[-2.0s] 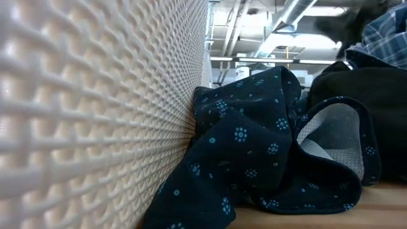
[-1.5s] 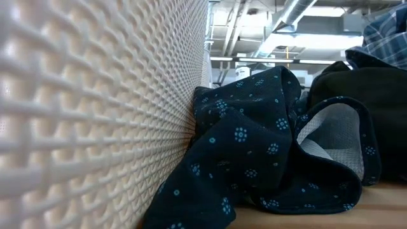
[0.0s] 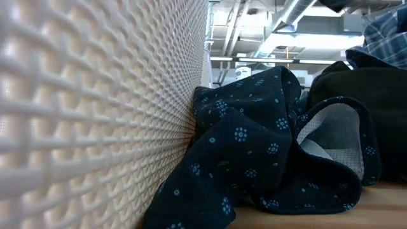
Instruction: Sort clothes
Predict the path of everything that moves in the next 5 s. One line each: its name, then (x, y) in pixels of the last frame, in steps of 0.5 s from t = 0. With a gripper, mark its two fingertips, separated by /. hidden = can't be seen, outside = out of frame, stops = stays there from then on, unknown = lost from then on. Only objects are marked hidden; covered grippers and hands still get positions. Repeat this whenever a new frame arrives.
blue plaid shirt: (387, 41) (387, 41) (387, 41) (387, 42) (387, 52) (364, 45) (327, 34) (332, 34) (333, 34) (327, 34) (334, 35)

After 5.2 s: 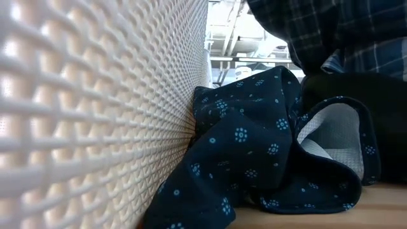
blue plaid shirt: (338, 36) (341, 36) (342, 36) (342, 36) (340, 35) (331, 34) (330, 34) (326, 35) (322, 36) stops

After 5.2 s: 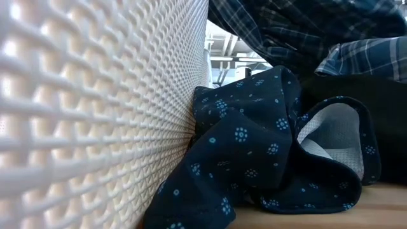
blue plaid shirt: (319, 38) (312, 46) (320, 49) (328, 52) (309, 47) (306, 52) (305, 57) (302, 62) (300, 64) (298, 67) (291, 70)

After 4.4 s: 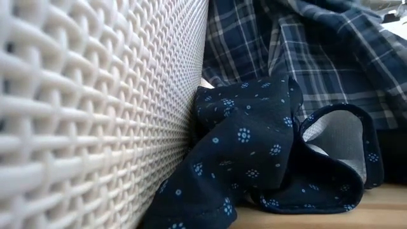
blue plaid shirt: (299, 66) (293, 69) (287, 72) (285, 74) (286, 76) (287, 78) hidden hidden hidden hidden hidden

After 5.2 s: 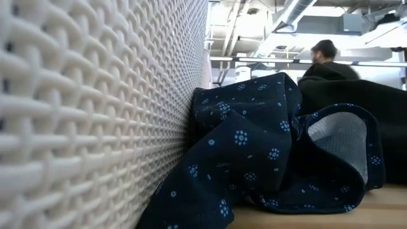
black robot gripper: outside outside outside outside outside outside outside outside outside (191, 39)/(186, 29) (184, 33)/(179, 20)

